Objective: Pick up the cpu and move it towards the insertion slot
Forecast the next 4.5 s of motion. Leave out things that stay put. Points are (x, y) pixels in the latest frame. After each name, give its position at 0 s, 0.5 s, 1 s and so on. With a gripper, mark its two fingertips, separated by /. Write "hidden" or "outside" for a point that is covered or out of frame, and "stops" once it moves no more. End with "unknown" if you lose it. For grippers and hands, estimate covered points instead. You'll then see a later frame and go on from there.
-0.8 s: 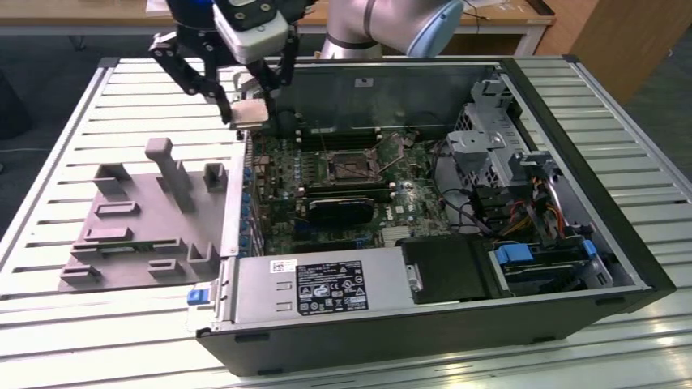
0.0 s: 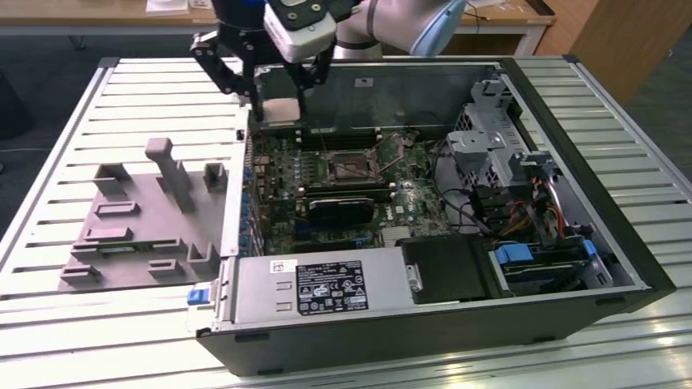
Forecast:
silver square CPU: (280, 110) (297, 109) (317, 109) (337, 108) (350, 108) (355, 106) (356, 103) (357, 100) (358, 97) (359, 95)
gripper: (310, 117)/(272, 121) (330, 117)/(292, 120) (349, 116)/(311, 120) (368, 116)/(331, 120) (381, 116)/(345, 120) (385, 115)/(349, 118) (384, 111)/(349, 114) (383, 107)/(349, 110) (382, 103)/(349, 105) (386, 100)/(353, 102)

